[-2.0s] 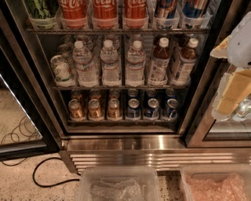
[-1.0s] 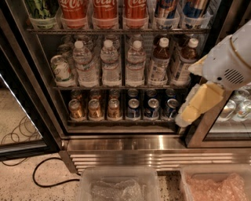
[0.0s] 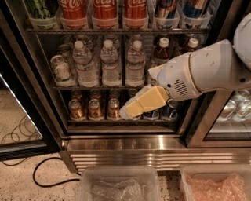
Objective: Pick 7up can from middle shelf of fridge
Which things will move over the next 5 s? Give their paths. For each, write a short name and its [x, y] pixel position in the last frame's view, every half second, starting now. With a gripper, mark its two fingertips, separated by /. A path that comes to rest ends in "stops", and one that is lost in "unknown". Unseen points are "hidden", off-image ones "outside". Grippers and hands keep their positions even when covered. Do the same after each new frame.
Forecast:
robot gripper with yellow fingers: [122, 115]/[149, 71] [118, 117]/[147, 72] [109, 124]/[142, 78] [75, 138]/[119, 92] [37, 144]/[92, 95] [23, 146]/[77, 97] [27, 155]/[75, 108] [31, 141]/[77, 107] [32, 126]/[77, 99] [30, 117]/[75, 94] [27, 110]/[75, 87]

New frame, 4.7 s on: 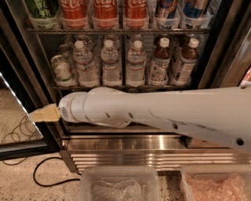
robot gripper with yellow fingers: [29, 117]/[75, 93] [26, 107]/[75, 83] [26, 100]/[75, 76] [27, 95]/[75, 72] [28, 93]/[76, 69] [31, 89]/[74, 68] [33, 85]/[68, 69] [33, 84]/[65, 70] [35, 84]/[67, 71] [37, 84]/[68, 71] [39, 82]/[69, 70]

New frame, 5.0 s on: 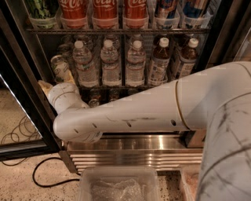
robot gripper with yellow fingers: [39, 82]/[69, 70] [43, 79]/[68, 70] [46, 77]/[69, 69] [49, 75]/[72, 68] [51, 73]/[74, 67] [50, 72]/[73, 66] [49, 70]/[72, 64] [48, 69]/[72, 63] stops

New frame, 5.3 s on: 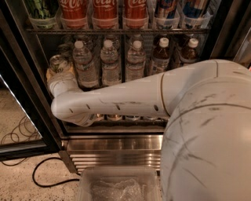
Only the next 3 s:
white and green 7up can: [61, 69] [59, 67] [57, 65] [57, 65] [56, 65] [57, 68] [62, 78]
robot gripper with yellow fingers: [49, 69]/[71, 63] [46, 68]/[70, 61] [44, 66]/[69, 59] [43, 67]/[68, 59] [42, 68]/[68, 59] [43, 71]/[69, 61] [48, 82]/[75, 70]

